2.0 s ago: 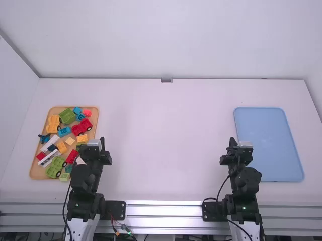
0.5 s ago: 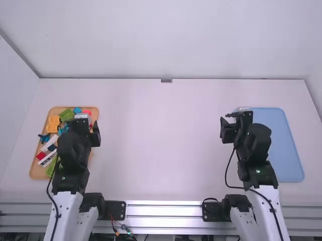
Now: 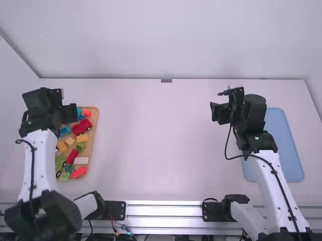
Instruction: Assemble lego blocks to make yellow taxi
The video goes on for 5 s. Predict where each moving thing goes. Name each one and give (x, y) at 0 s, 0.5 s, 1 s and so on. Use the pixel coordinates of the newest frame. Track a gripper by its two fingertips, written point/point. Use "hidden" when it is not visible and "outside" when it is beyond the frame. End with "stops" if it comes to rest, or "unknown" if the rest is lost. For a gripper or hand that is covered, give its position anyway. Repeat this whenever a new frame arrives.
yellow lego car base: hidden (54, 124) (54, 124) (54, 124) (54, 124) (54, 124) (55, 120) (57, 111) (128, 110) (170, 147) (166, 144)
robot's left gripper: (55, 112)/(76, 110) (38, 117)/(59, 113) (38, 123)/(58, 121) (38, 125)/(58, 125) (43, 128)/(61, 127) (48, 130)/(64, 129) (52, 131)/(62, 130) (50, 117)/(62, 117) (118, 107)/(125, 116) (166, 140)/(165, 152) (161, 140)/(161, 151)
robot's right gripper: (211, 104)/(230, 99) (206, 97)/(227, 91) (205, 97)/(226, 91) (205, 98)/(226, 92) (205, 98)/(226, 92) (204, 98)/(226, 92) (204, 98)/(226, 92) (204, 99)/(226, 93) (204, 100)/(225, 95) (204, 101)/(225, 95) (202, 101)/(222, 96)

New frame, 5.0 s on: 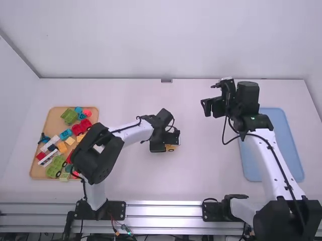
robot's left gripper: (161, 140)/(161, 151) (161, 136)/(162, 147) (160, 133)/(161, 151) (135, 112)/(146, 128) (69, 129)/(88, 119) (64, 147)/(76, 135) (67, 145)/(75, 137) (66, 144)/(73, 137) (68, 145)/(73, 139) (69, 145)/(73, 141) (67, 140)/(70, 135)

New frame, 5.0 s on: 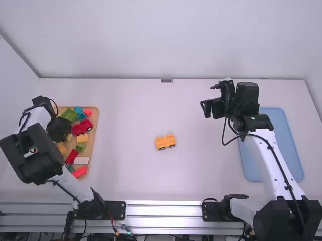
small pale yellow lego block: (68, 136) hidden hidden hidden hidden hidden (140, 142) stops
robot's left gripper: (67, 140)/(70, 135) (100, 134)/(102, 129) (134, 140)/(135, 135) (140, 145)/(140, 140) (140, 152)/(141, 134) (130, 126)/(144, 112) (124, 103)/(139, 116) (139, 116)/(136, 134) (140, 122)/(142, 141) (139, 133)/(141, 149) (140, 135)/(141, 145)
robot's right gripper: (201, 103)/(222, 97) (201, 104)/(222, 98) (201, 104)/(222, 98) (199, 104)/(219, 99) (199, 104)/(219, 99) (199, 104)/(219, 99) (199, 104)/(219, 98) (199, 104)/(219, 98) (197, 108)/(216, 101) (185, 122)/(195, 108) (178, 134)/(180, 115)

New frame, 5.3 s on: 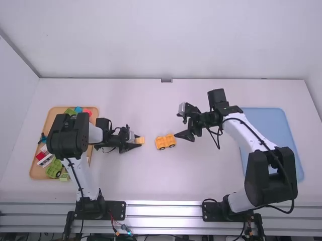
small pale yellow lego block: (140, 141) (140, 141) (148, 138) (153, 138) (155, 138) (158, 139) (159, 141) (160, 144) (160, 146) stops
robot's left gripper: (141, 138)/(142, 145) (141, 139)/(142, 144) (148, 136)/(148, 141) (159, 137)/(160, 143) (159, 137)/(160, 143) (159, 137)/(160, 143) (159, 138)/(160, 143) (160, 142)/(160, 148) (161, 144)/(161, 149) stops
robot's right gripper: (175, 135)/(177, 116) (175, 134)/(179, 115) (176, 144)/(178, 124) (175, 151)/(174, 132) (169, 148)/(166, 130) (167, 147)/(165, 137) (167, 148)/(167, 138) (167, 152)/(167, 142) stops

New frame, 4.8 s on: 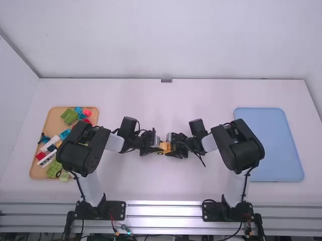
robot's left gripper: (163, 144)/(163, 150) (162, 143)/(162, 148) (159, 142)/(159, 147) (161, 143)/(161, 149) (161, 143)/(161, 148) (161, 143)/(161, 148) (162, 144)/(162, 150) (162, 141)/(162, 152) (163, 136)/(163, 142) (165, 146)/(165, 146) (163, 146)/(163, 146)

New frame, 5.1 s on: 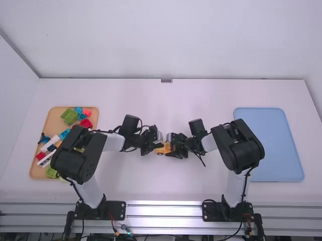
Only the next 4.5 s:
robot's left gripper: (163, 146)/(163, 146) (162, 146)/(162, 146) (137, 106)/(147, 126) (111, 111)/(128, 119) (80, 131)/(100, 123) (80, 134)/(95, 120) (81, 141)/(86, 124) (79, 141)/(82, 130) (84, 143)/(85, 134) (86, 142)/(87, 138)
robot's right gripper: (166, 154)/(166, 143) (166, 154)/(166, 143) (166, 154)/(167, 141) (171, 155)/(174, 138) (180, 147)/(184, 129) (179, 145)/(184, 126) (178, 144)/(184, 125) stops

